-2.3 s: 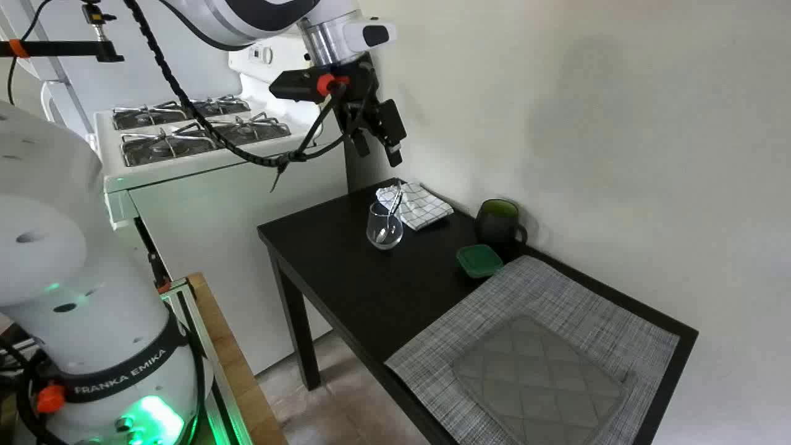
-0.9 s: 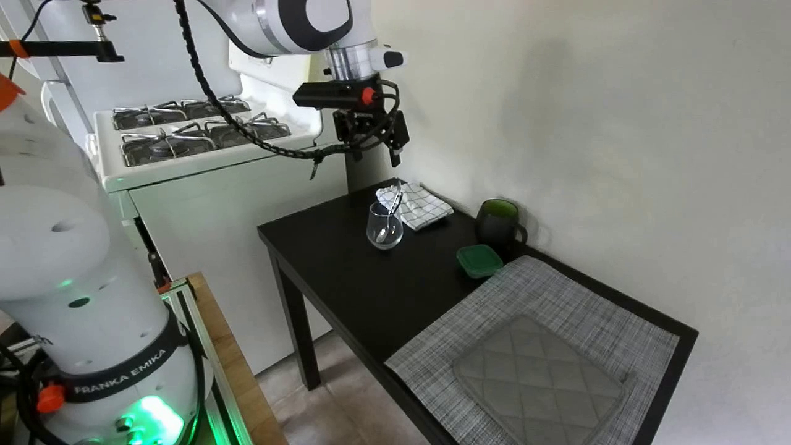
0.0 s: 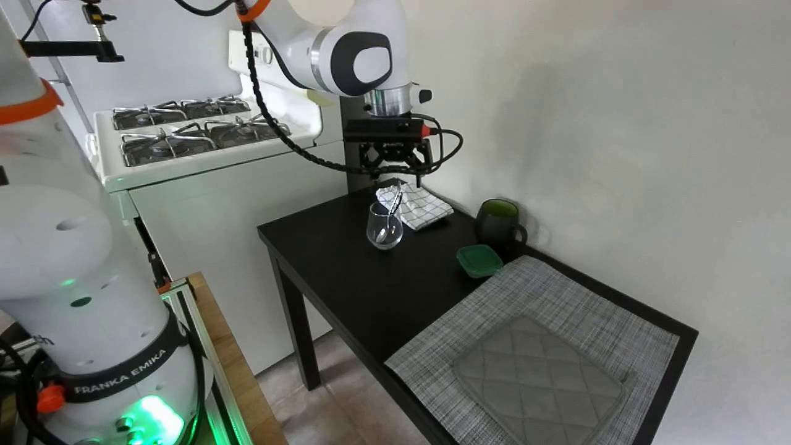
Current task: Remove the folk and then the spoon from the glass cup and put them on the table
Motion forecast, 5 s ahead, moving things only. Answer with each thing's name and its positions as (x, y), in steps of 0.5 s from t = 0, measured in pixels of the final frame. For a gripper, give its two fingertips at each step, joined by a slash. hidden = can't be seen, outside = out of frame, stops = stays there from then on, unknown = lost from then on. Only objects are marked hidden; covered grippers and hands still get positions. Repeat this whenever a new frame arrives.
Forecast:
metal fork: (392, 211) (392, 211) (392, 211) (392, 211) (392, 211) (392, 211) (393, 211) (393, 211) (391, 208) (393, 200) (394, 194)
gripper: (418, 186)/(380, 185) (419, 197)/(389, 195) (414, 202)/(398, 201) (419, 200)/(383, 196) (407, 202)/(387, 200) (397, 202)/(394, 201) (397, 201)/(394, 201) (398, 196)/(395, 196) (396, 192)/(393, 191) (399, 179)/(396, 179) (399, 174)/(396, 174)

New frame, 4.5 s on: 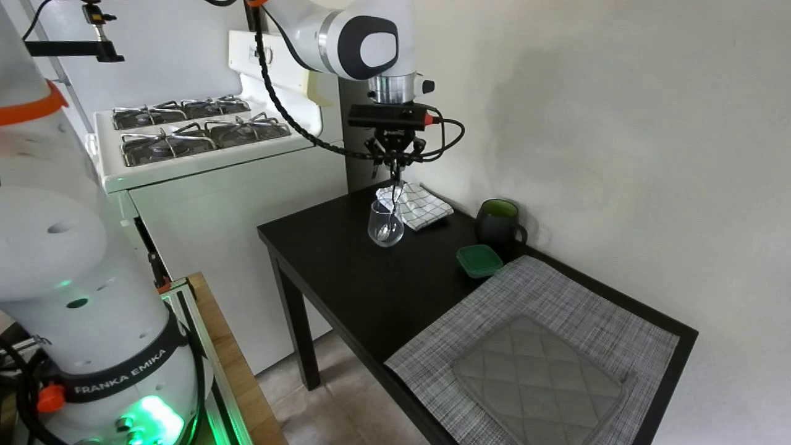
metal fork: (393, 200) (394, 195) (394, 189) (395, 184) (398, 178) (405, 177) (415, 185) (418, 205) (418, 222) (416, 235) (413, 243)
gripper: (398, 180)/(395, 180) (399, 174)/(396, 174) (399, 170)/(396, 170) (399, 164)/(396, 164) (401, 158)/(398, 158) (409, 155)/(405, 155) (420, 165)/(417, 165) (419, 191)/(416, 190) (420, 213)/(417, 212) (415, 228)/(412, 227) (412, 233)/(409, 232)

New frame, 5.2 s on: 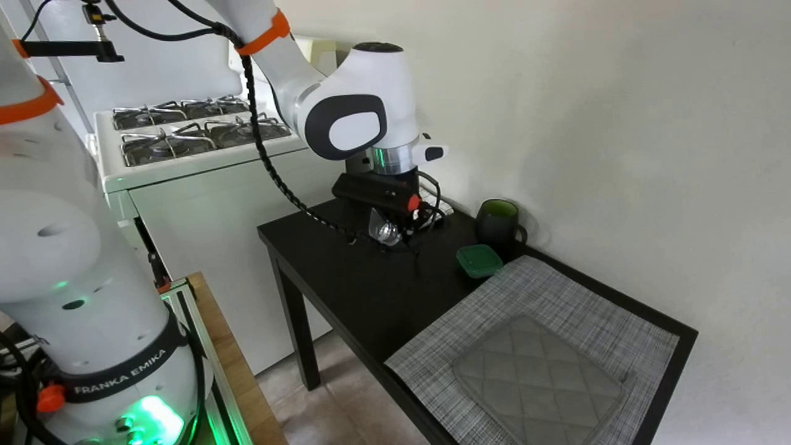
metal fork: (412, 246) (400, 259) (394, 269) (390, 276) stops
gripper: (407, 239)/(404, 238) (394, 264)/(391, 263) (389, 276)/(386, 275) (382, 283)/(379, 282) (381, 290)/(378, 289) (392, 291)/(373, 284) (409, 267)/(375, 256) (420, 234)/(384, 226) (421, 194)/(384, 193) (412, 173)/(374, 178) (414, 174)/(378, 180)

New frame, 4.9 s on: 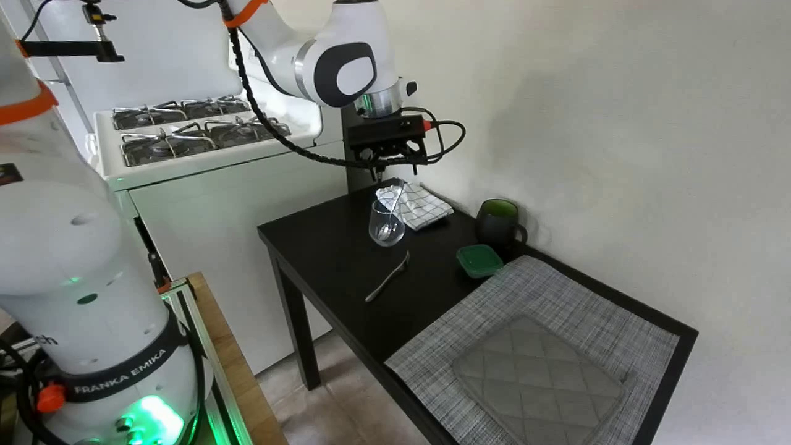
metal spoon: (392, 213) (392, 213) (392, 213) (397, 213) (401, 214) (404, 205) (409, 189) (415, 172) (431, 187) (418, 226) (393, 266)
clear glass cup: (386, 224) (386, 224) (386, 224) (395, 225) (403, 224) stops
gripper: (414, 173)/(377, 179) (410, 176)/(375, 183) (409, 185)/(384, 191) (404, 191)/(398, 193) (401, 191)/(398, 192) (403, 188)/(400, 188) (410, 168)/(407, 169) (418, 142)/(415, 142) (437, 147)/(434, 147) (428, 190)/(424, 190) (403, 236)/(400, 235)

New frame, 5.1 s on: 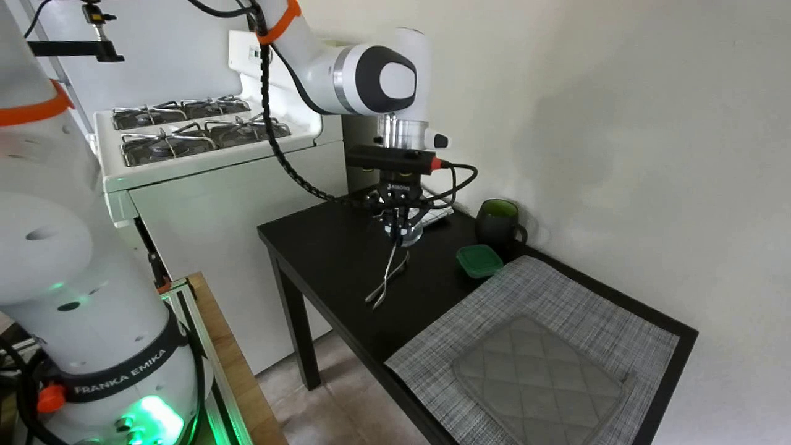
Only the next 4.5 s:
metal spoon: (387, 277) (388, 293) (387, 300) (386, 307) (389, 309) (394, 310) stops
gripper: (399, 245)/(396, 244) (400, 261)/(397, 261) (401, 270)/(398, 270) (401, 281)/(398, 280) (402, 285)/(399, 284) (402, 289)/(398, 288) (411, 288)/(390, 282) (434, 259)/(397, 250) (446, 217)/(407, 210) (436, 197)/(399, 188)

